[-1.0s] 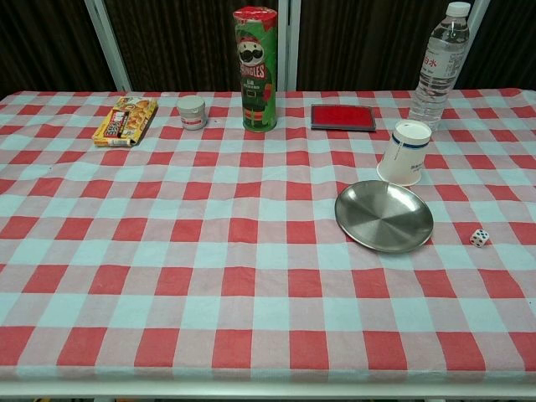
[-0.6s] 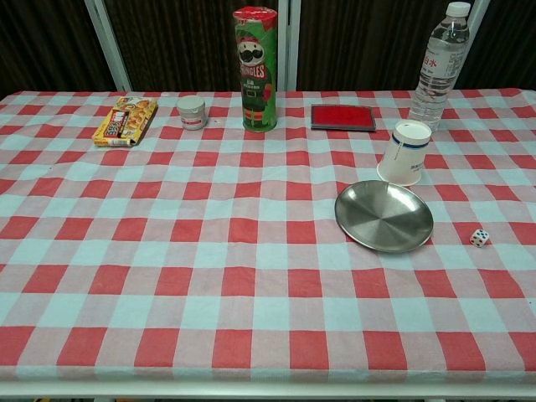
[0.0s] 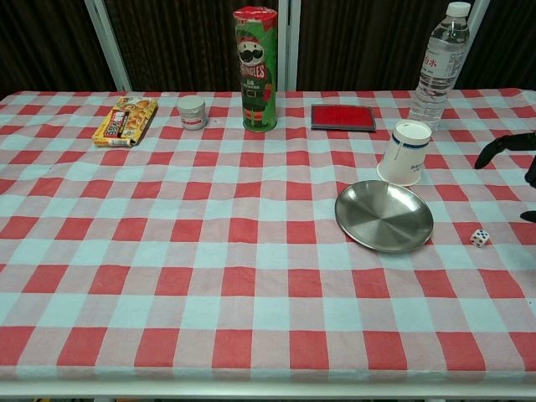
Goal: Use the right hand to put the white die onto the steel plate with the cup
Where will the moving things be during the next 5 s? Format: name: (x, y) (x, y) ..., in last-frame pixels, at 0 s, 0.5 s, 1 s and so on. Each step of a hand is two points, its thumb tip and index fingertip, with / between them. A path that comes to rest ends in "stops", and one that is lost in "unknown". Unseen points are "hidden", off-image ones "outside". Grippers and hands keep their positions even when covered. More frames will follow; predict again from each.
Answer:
white die: (479, 238) (479, 238) (479, 238) (467, 222) (389, 211) (383, 216) (382, 217) (382, 217) (382, 217) (382, 217) hidden
white paper cup: (405, 153) (405, 153) (405, 153) (405, 153) (405, 153) (405, 153) (405, 153) (405, 153) (402, 147) (397, 174) (386, 193)
right robot hand: (522, 216)/(477, 167) (495, 245)/(465, 219) (487, 243)/(470, 229) (473, 227)/(461, 216) (396, 215)/(384, 205) (428, 173)/(445, 160) (456, 147)/(443, 114) (415, 155)/(410, 120) (410, 148)/(405, 116) (412, 178)/(389, 146) (399, 198)/(375, 165)

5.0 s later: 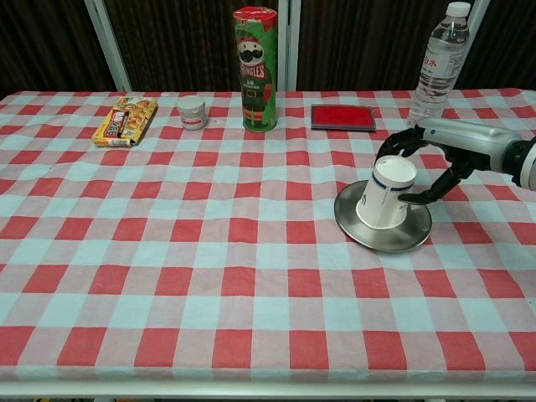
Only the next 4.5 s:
white paper cup: (386, 193) (382, 193) (380, 199) (377, 208) (377, 208) (376, 208) (378, 198) (379, 193) (387, 174) (402, 157)
right robot hand: (399, 198)/(375, 165) (397, 199)/(370, 169) (396, 205)/(369, 175) (393, 213)/(364, 183) (392, 214)/(362, 183) (392, 215)/(362, 183) (394, 204)/(366, 173) (396, 199)/(368, 169) (405, 180)/(378, 149) (417, 161)/(396, 126)

